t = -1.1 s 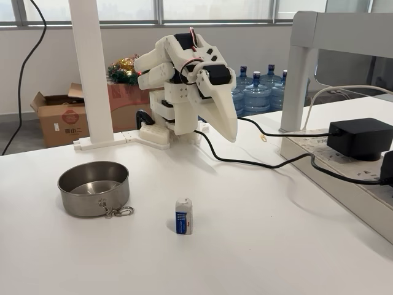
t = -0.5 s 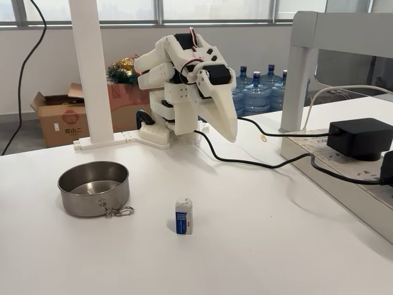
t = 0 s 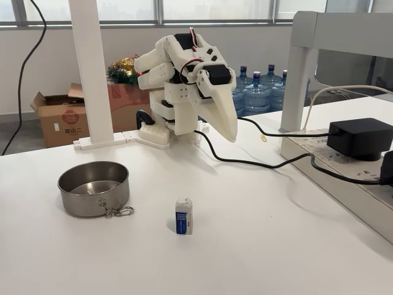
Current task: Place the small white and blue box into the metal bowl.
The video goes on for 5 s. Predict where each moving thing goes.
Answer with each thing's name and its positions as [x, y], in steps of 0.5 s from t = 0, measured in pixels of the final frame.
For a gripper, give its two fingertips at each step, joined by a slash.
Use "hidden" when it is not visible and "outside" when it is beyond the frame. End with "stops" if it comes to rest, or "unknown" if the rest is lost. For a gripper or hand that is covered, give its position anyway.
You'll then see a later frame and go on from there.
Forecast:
gripper: [231, 138]/[231, 137] [231, 138]/[231, 137] [231, 138]/[231, 137] [221, 146]/[221, 145] [217, 152]/[217, 151] [194, 166]/[193, 166] [176, 164]/[175, 164] [177, 166]/[154, 165] [187, 190]/[161, 190] [193, 194]/[161, 196] [200, 204]/[166, 206]

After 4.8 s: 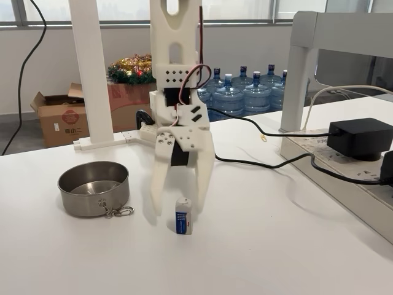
small white and blue box: [184, 216] [184, 216] [184, 216] [184, 215] [171, 207] [127, 167] hidden hidden hidden hidden hidden
gripper: [199, 202]/[166, 205] [201, 203]/[167, 206] [200, 213]/[166, 216] [195, 214]/[178, 215] [181, 211]/[170, 211] [132, 157]/[121, 156] [96, 152]/[87, 151] [107, 154]/[95, 152] [200, 113]/[200, 112] [265, 107]/[265, 107] [231, 138]/[231, 138]

